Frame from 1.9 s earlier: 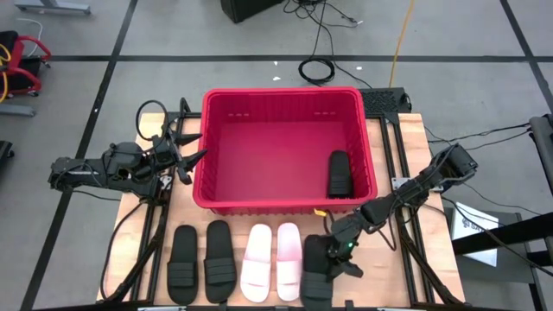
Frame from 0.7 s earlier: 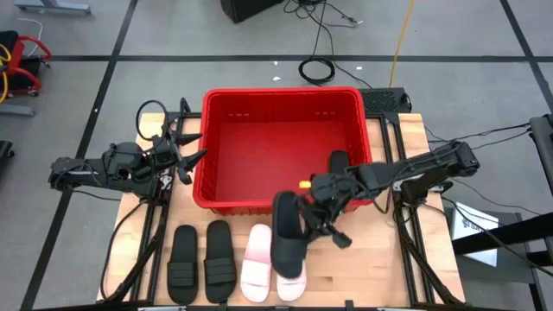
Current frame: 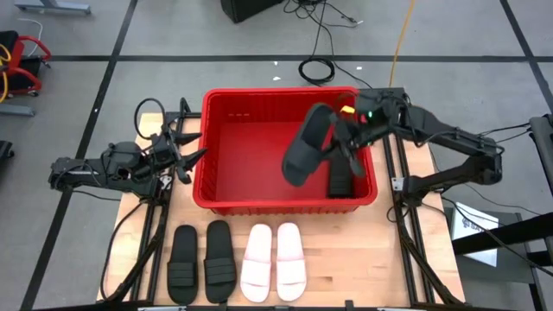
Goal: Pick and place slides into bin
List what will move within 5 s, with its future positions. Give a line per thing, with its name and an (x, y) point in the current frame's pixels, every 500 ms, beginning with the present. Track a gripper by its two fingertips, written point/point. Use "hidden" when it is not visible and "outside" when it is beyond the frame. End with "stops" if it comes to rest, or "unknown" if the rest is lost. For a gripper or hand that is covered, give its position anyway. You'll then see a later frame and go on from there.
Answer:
black slide sandal: (308, 144) (315, 138) (322, 132) (328, 130) (332, 136) (340, 142) stops
robot's left gripper: (203, 134)/(208, 148) (204, 127)/(211, 140) (206, 117)/(213, 130) (212, 113)/(218, 126) stops
robot's right gripper: (318, 158)/(318, 158) (322, 128)/(322, 127) (329, 130)/(329, 130) (336, 140)/(336, 140) (341, 145)/(341, 145) (351, 148)/(351, 148) (349, 143)/(349, 143) (349, 143)/(349, 140) (348, 138)/(348, 131) (339, 124)/(340, 117) (335, 129)/(335, 123)

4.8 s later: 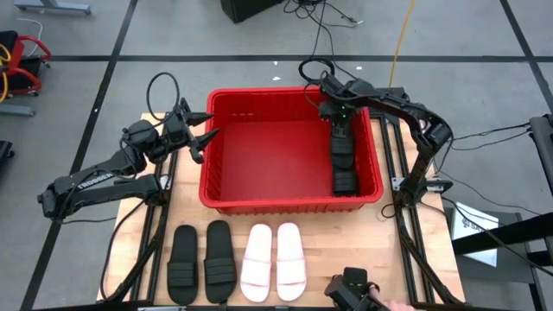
robot's left gripper: (212, 115)/(218, 128) (213, 115)/(218, 128) (213, 115)/(218, 128) (213, 115)/(219, 129) (213, 115)/(219, 129) (213, 115)/(219, 129) (213, 115)/(219, 128) (212, 114)/(218, 127) (216, 122)/(221, 136) (222, 161)/(218, 179) (219, 177)/(213, 196)
robot's right gripper: (336, 125)/(336, 118) (337, 137)/(337, 130) (328, 128)/(329, 122) (331, 137)/(332, 131) (334, 144)/(335, 138) (332, 146)/(333, 140) (331, 130)/(332, 124) (319, 98)/(323, 91) (304, 115)/(306, 107) (294, 166)/(293, 157) (289, 218)/(285, 210)

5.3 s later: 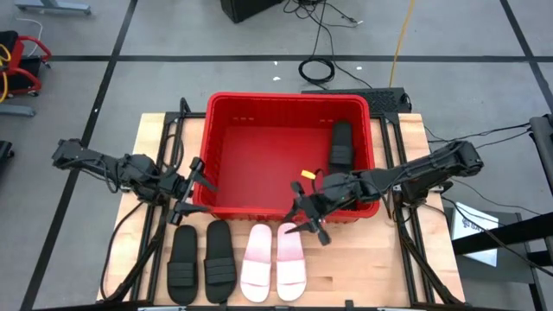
robot's left gripper: (219, 192)/(211, 210) (229, 208)/(222, 226) (228, 218)/(222, 237) (229, 223)/(223, 242) stops
robot's right gripper: (285, 232)/(281, 224) (290, 244)/(286, 235) (293, 250)/(290, 242) (299, 263)/(295, 254) (286, 267)/(283, 259) (288, 268)/(286, 260) (289, 267)/(287, 259) (289, 276)/(288, 269) (287, 274)/(287, 274) stops

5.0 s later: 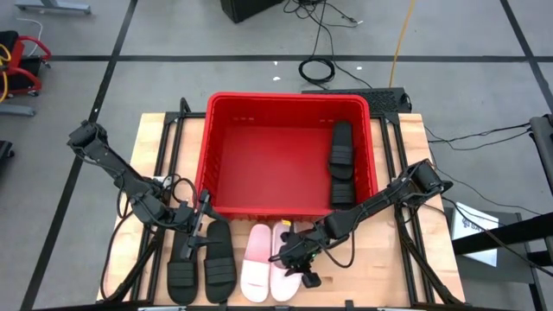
pink slide sandal: (285, 261) (281, 260) (278, 260) (281, 239) (295, 190) (308, 140) (312, 135) (312, 146) (312, 159) (308, 172) (311, 176)
robot's left gripper: (229, 223)/(223, 242) (229, 223)/(223, 241) (227, 219)/(221, 238) (228, 204)/(227, 223) (226, 171)/(227, 189) (223, 148)/(225, 165) (222, 120)/(226, 136) (222, 107)/(227, 122) (219, 102)/(225, 116) stops
robot's right gripper: (284, 275)/(284, 275) (279, 283)/(279, 283) (280, 286)/(279, 286) (290, 250)/(290, 249) (300, 187)/(300, 187) (309, 146)/(308, 146) (314, 137)/(314, 137) (314, 156)/(314, 156) (311, 169)/(311, 169) (309, 179)/(309, 179) (310, 184)/(310, 184)

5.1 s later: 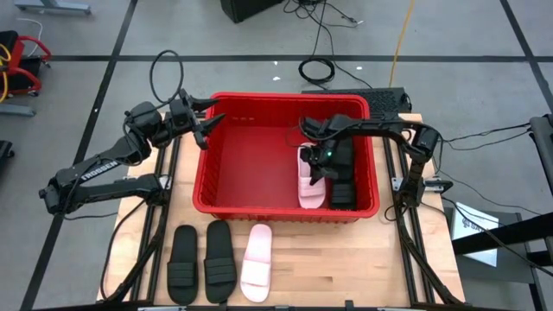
robot's left gripper: (218, 99)/(223, 113) (218, 100)/(224, 113) (218, 100)/(224, 114) (218, 100)/(224, 114) (218, 100)/(224, 114) (218, 100)/(224, 114) (219, 102)/(225, 115) (223, 110)/(227, 124) (221, 135)/(219, 152) (223, 164)/(219, 182) (224, 189)/(220, 208)
robot's right gripper: (310, 184)/(310, 184) (310, 186)/(310, 186) (310, 188)/(309, 187) (310, 187)/(308, 183) (309, 180)/(307, 175) (304, 159)/(303, 153) (291, 127)/(290, 120) (288, 124)/(286, 114) (286, 161)/(281, 151) (283, 200)/(278, 189) (283, 232)/(278, 221)

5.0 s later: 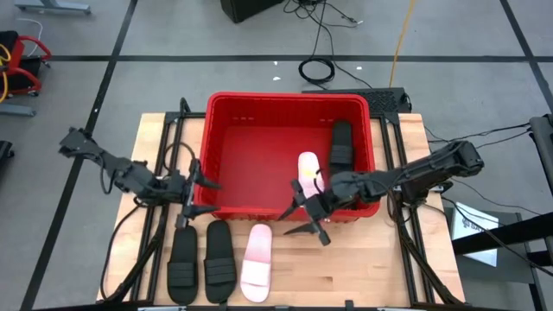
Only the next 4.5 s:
robot's left gripper: (224, 189)/(220, 208) (224, 208)/(220, 227) (222, 218)/(218, 237) stops
robot's right gripper: (283, 232)/(278, 221) (283, 250)/(279, 238) (271, 265)/(268, 253) (268, 267)/(265, 256) (263, 275)/(261, 265) (264, 271)/(263, 261) (263, 278)/(262, 269) (265, 283)/(263, 273) (264, 276)/(264, 275) (264, 276)/(264, 276)

